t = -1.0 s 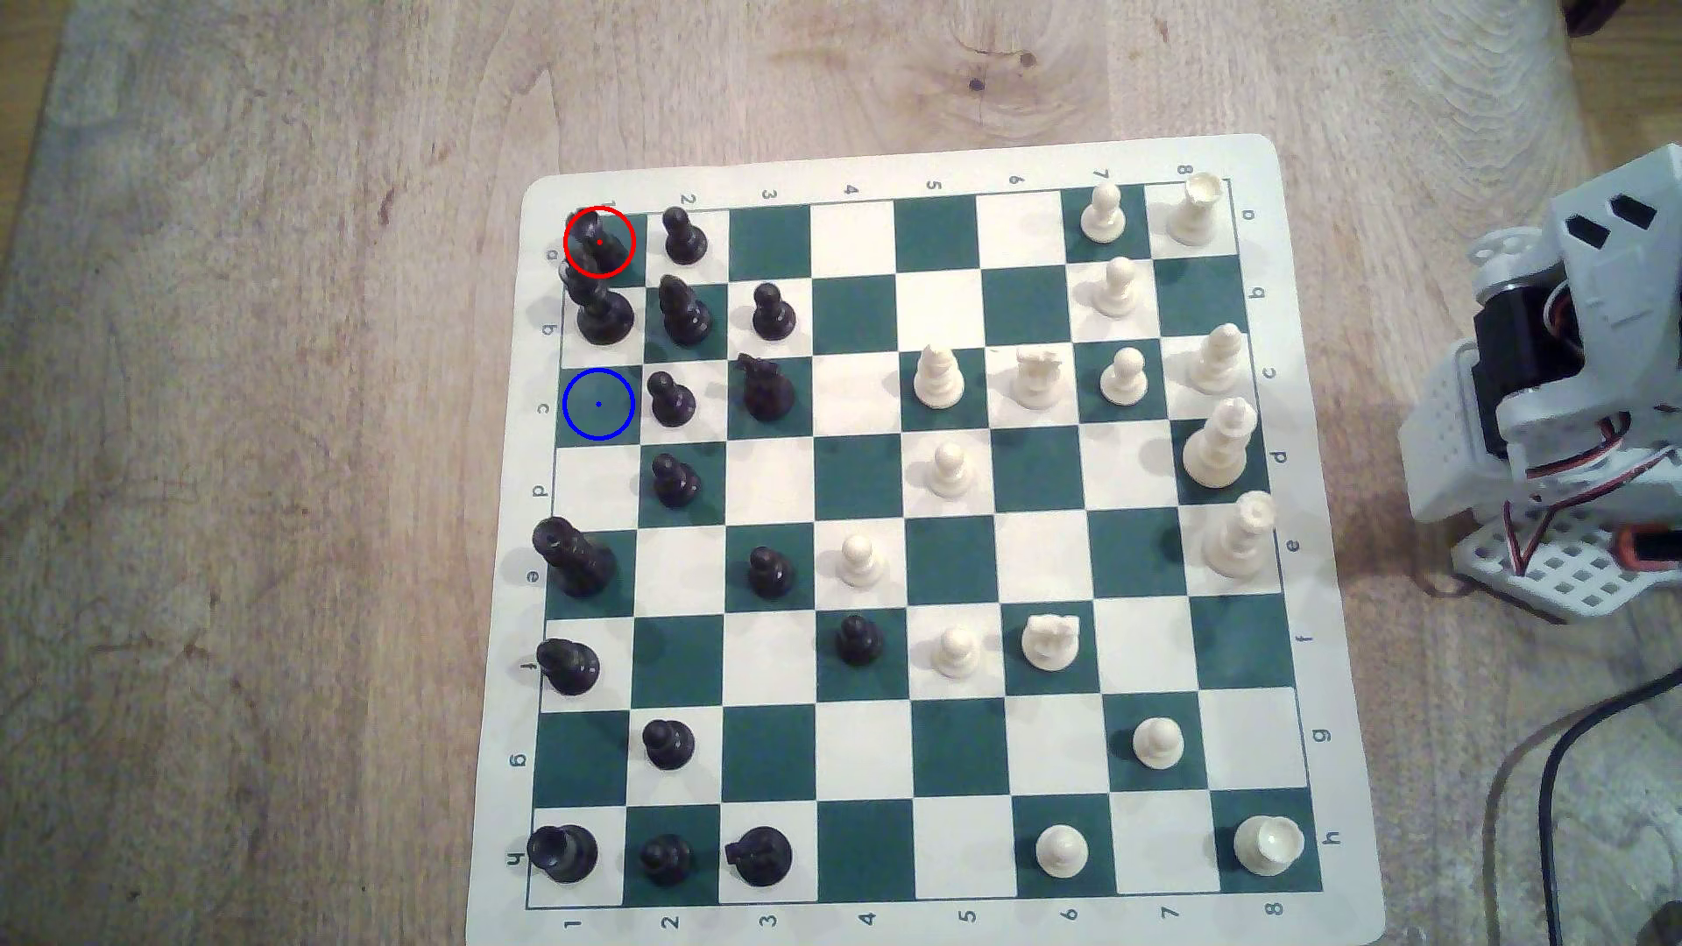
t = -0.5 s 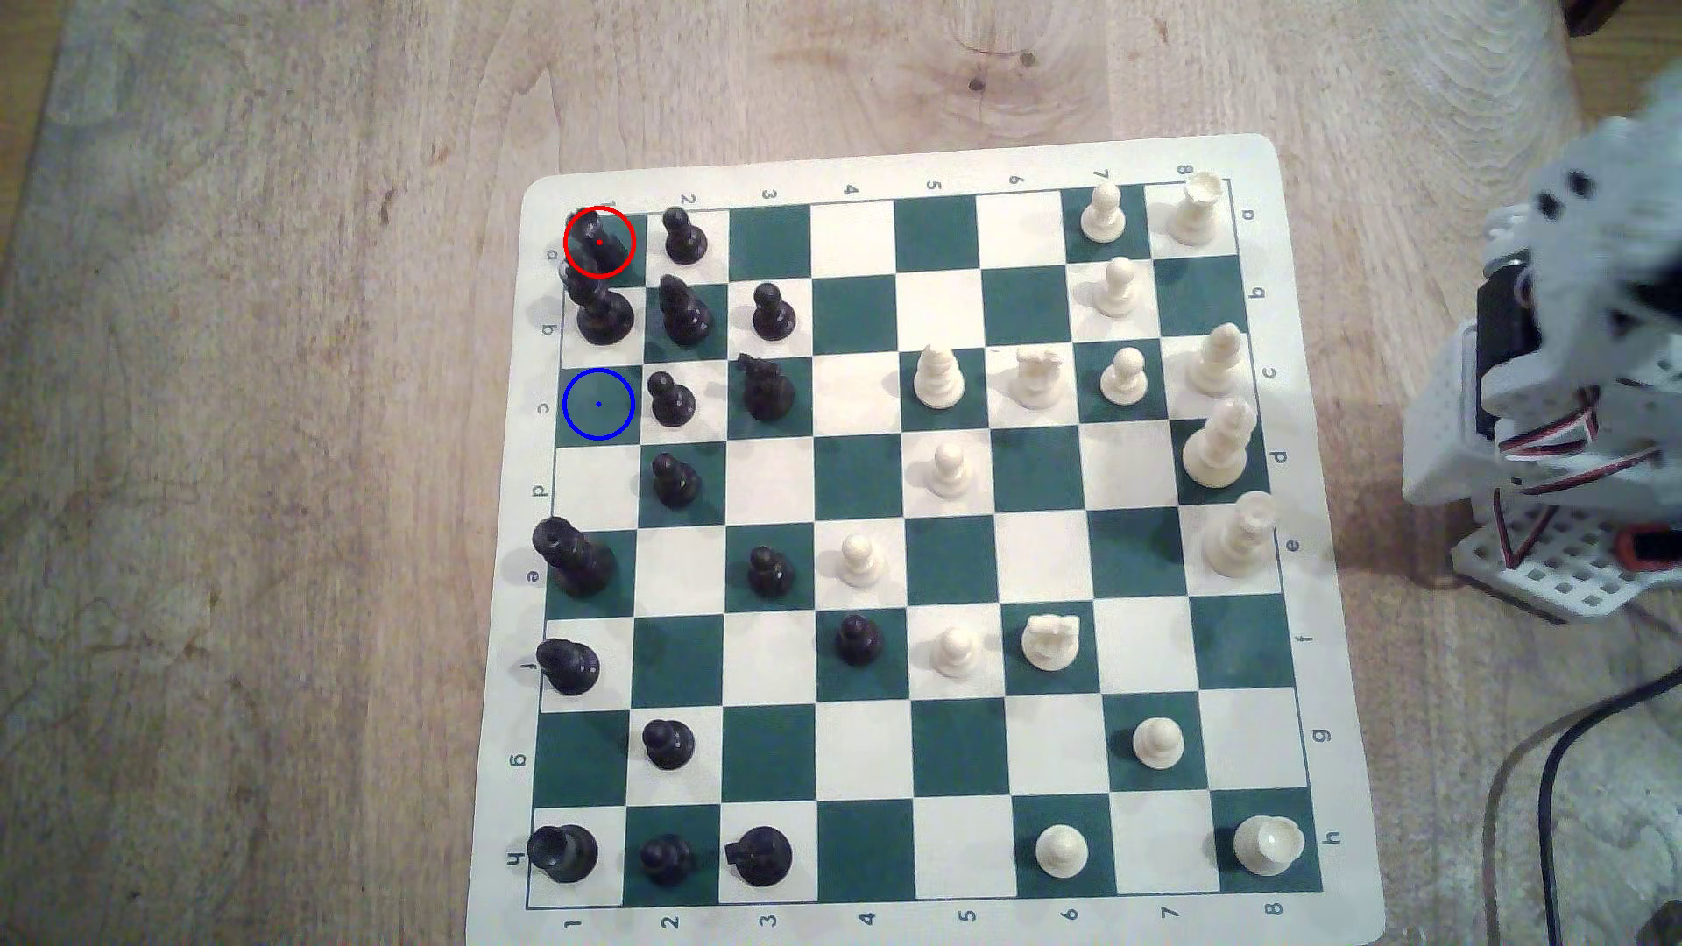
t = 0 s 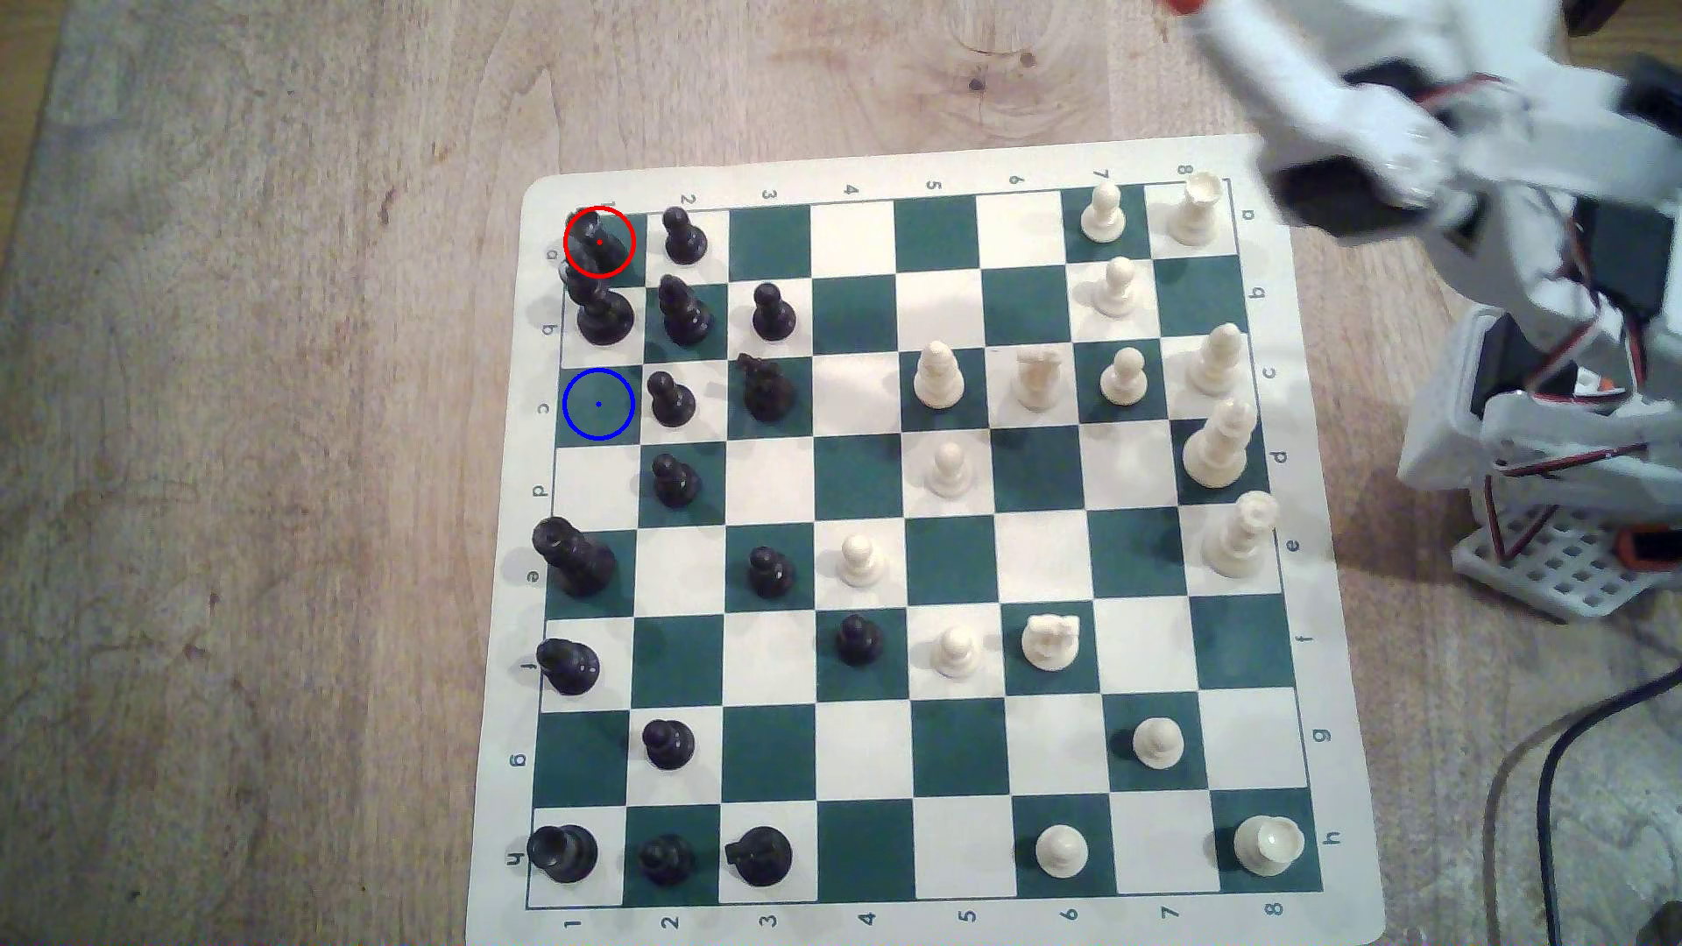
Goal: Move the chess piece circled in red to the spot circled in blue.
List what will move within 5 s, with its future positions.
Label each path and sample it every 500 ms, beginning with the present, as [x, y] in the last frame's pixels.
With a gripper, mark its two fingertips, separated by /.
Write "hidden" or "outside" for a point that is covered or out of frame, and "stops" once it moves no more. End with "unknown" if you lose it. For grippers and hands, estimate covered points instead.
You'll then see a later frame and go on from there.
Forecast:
gripper: outside [804, 81]/[807, 72] [692, 97]/[696, 90] [620, 127]/[624, 121] [611, 195]/[626, 171] [595, 202]/[612, 175] [583, 208]/[601, 178] [583, 215]/[601, 185] [595, 235]/[614, 204] [589, 233]/[606, 205] [590, 234]/[599, 218]

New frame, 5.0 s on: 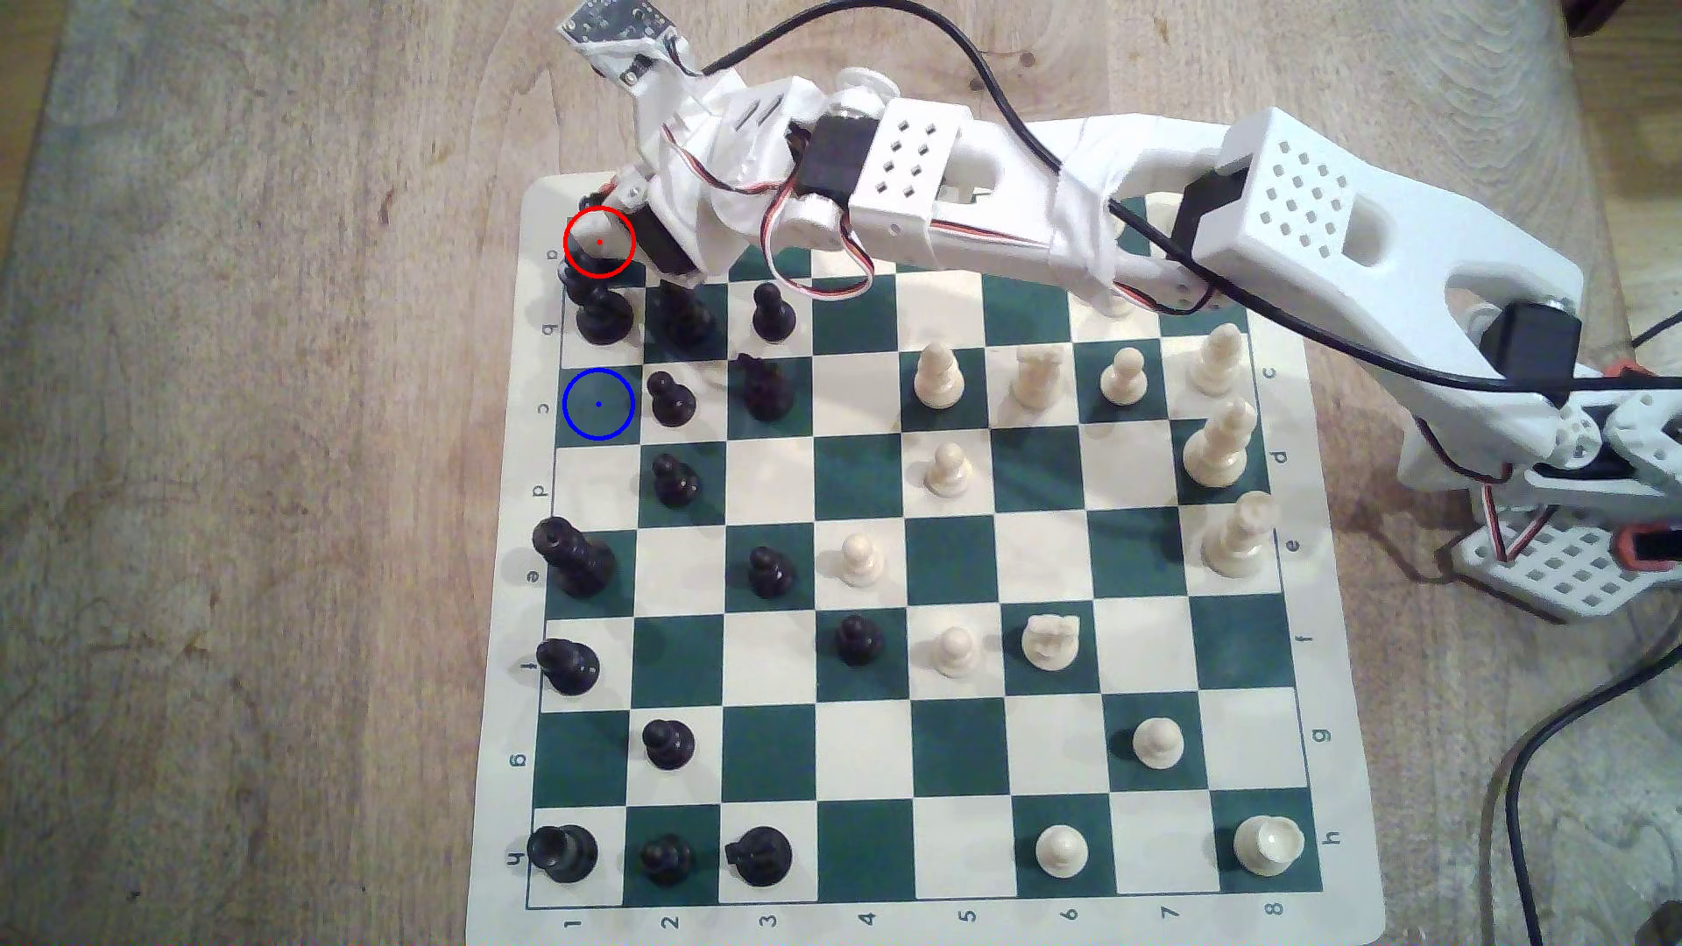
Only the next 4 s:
black chess rook: [597, 229] [592, 200] [540, 111] [552, 284] [586, 374] [599, 391] [610, 400] [602, 396] [597, 394]
gripper: [590, 234]/[599, 218] [579, 212]/[589, 196] [498, 81]/[509, 62] [551, 299]/[558, 278] [560, 377]/[564, 356] [584, 416]/[586, 395] [592, 416]/[594, 395] [589, 411]/[590, 391] [583, 405]/[585, 380]

